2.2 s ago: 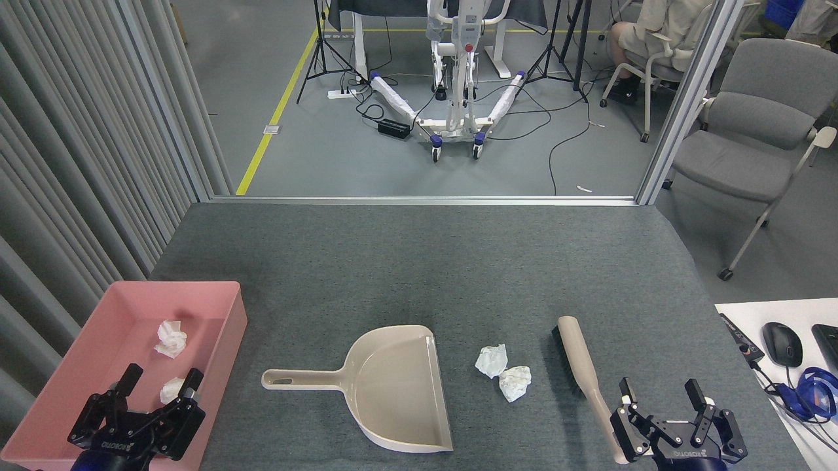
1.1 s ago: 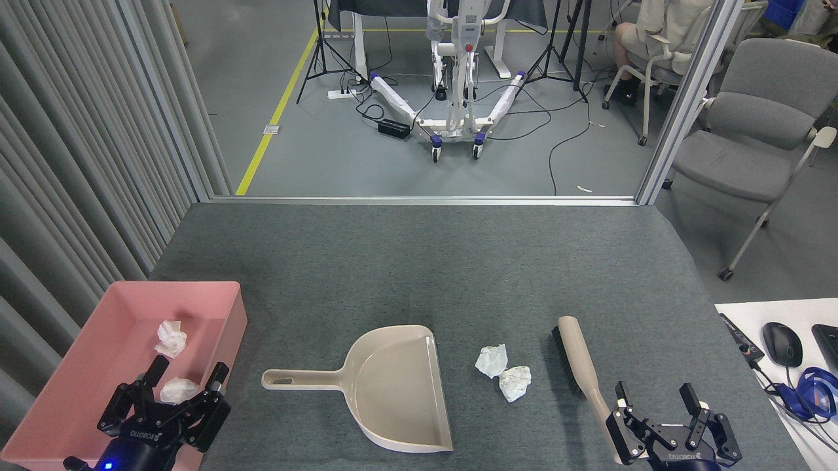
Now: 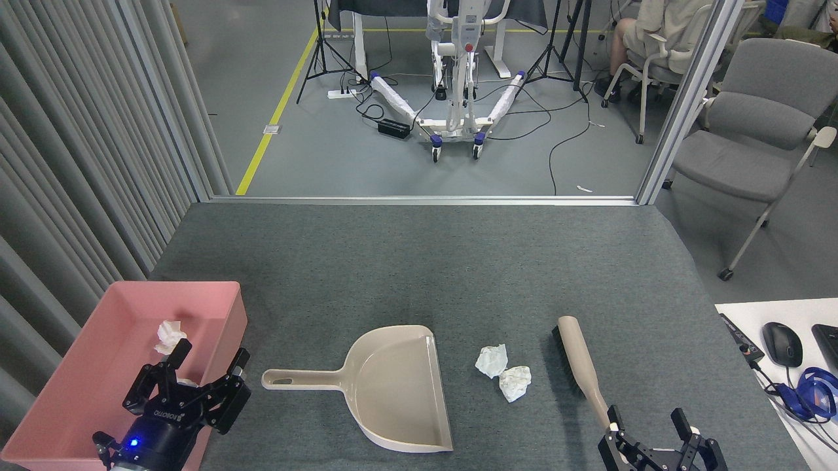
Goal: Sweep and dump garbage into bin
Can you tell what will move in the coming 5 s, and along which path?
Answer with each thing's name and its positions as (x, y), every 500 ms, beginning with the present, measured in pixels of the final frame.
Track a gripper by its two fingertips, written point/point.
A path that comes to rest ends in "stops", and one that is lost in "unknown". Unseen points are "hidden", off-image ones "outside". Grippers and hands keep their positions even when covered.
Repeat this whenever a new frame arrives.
beige hand brush: (585, 379) (585, 379) (585, 379) (585, 379) (585, 379) (585, 379) (585, 379) (582, 379) (576, 379) (565, 385) (525, 398)
crumpled white paper ball: (491, 361) (491, 361) (491, 361) (491, 361) (491, 361) (491, 361) (491, 361) (491, 361) (491, 361) (491, 361) (471, 363)
crumpled white paper ball: (515, 383) (515, 383) (515, 383) (515, 383) (515, 383) (515, 383) (515, 383) (515, 383) (515, 383) (513, 383) (491, 388)
robot's left gripper: (194, 344)/(245, 352) (198, 341)/(249, 350) (212, 349)/(263, 356) (177, 381)/(230, 390) (227, 411)/(264, 422) (283, 420)/(307, 420) (315, 422)/(338, 406) (322, 404)/(337, 384) (306, 397)/(320, 372) (292, 385)/(303, 364) (292, 378)/(299, 363)
robot's right gripper: (672, 407)/(614, 405) (661, 420)/(604, 417) (654, 423)/(597, 420) (646, 428)/(591, 425) (636, 425)/(582, 423) (625, 420)/(579, 418) (617, 416)/(584, 415) (611, 415)/(588, 414) (598, 414)/(595, 414) (594, 424)/(594, 424) (548, 441)/(548, 441)

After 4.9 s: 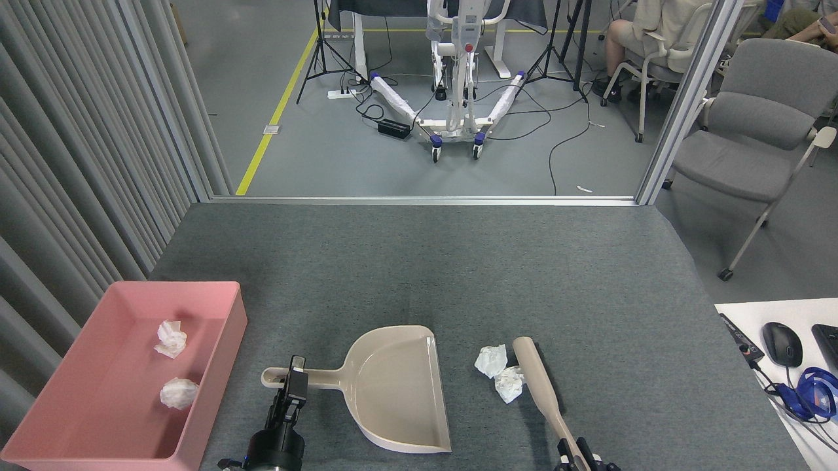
beige dustpan: (382, 387) (384, 386) (379, 386) (366, 375) (322, 345) (293, 349) (256, 352) (184, 342) (103, 321) (57, 317) (48, 290)
beige hand brush: (547, 399) (455, 394) (424, 383) (491, 369) (571, 353) (594, 356) (600, 357) (596, 357) (593, 356) (595, 357) (593, 364)
crumpled white paper ball: (491, 361) (408, 368) (378, 376) (366, 364) (323, 334) (297, 339) (262, 345) (196, 341) (121, 324) (105, 335) (177, 357)
crumpled white paper ball: (511, 383) (427, 402) (398, 408) (385, 396) (346, 368) (318, 376) (282, 380) (215, 372) (138, 356) (108, 381) (143, 437)
robot's left gripper: (292, 380)/(300, 363) (296, 370)/(296, 369) (293, 373)/(293, 373) (281, 363)/(281, 363) (216, 341)/(216, 341) (183, 357)/(183, 357) (157, 360)/(157, 360) (48, 358)/(48, 358) outside outside outside
robot's right gripper: (567, 439)/(567, 439) (477, 431)/(477, 431) (437, 426)/(437, 426) (522, 408)/(522, 408) (602, 390)/(602, 390) (622, 394)/(622, 394) (625, 394)/(625, 394) (619, 393)/(618, 393) (616, 390)/(611, 390) (633, 390)/(605, 389) (643, 393)/(603, 390)

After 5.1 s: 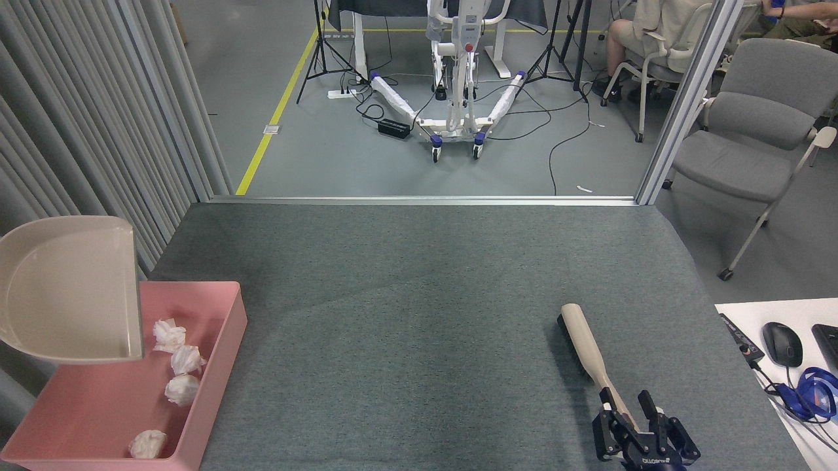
beige dustpan: (47, 287) (212, 302) (340, 350) (390, 371) (381, 377) (376, 379) stops
robot's left gripper: outside (93, 309)/(93, 309) (270, 342)/(270, 342) (300, 347)/(300, 347) (294, 356)/(295, 354) (281, 375)/(296, 351) (284, 399)/(301, 375) (262, 408)/(292, 391) (190, 337)/(247, 339) (131, 334)/(191, 330) (129, 345)/(189, 339)
robot's right gripper: (644, 392)/(602, 390) (660, 376)/(612, 373) (696, 367)/(639, 362) (703, 375)/(642, 371) (705, 382)/(641, 379) (701, 385)/(638, 383) (696, 386)/(634, 384) (691, 388)/(630, 385) (689, 387)/(629, 384) (691, 378)/(632, 374) (688, 367)/(630, 362)

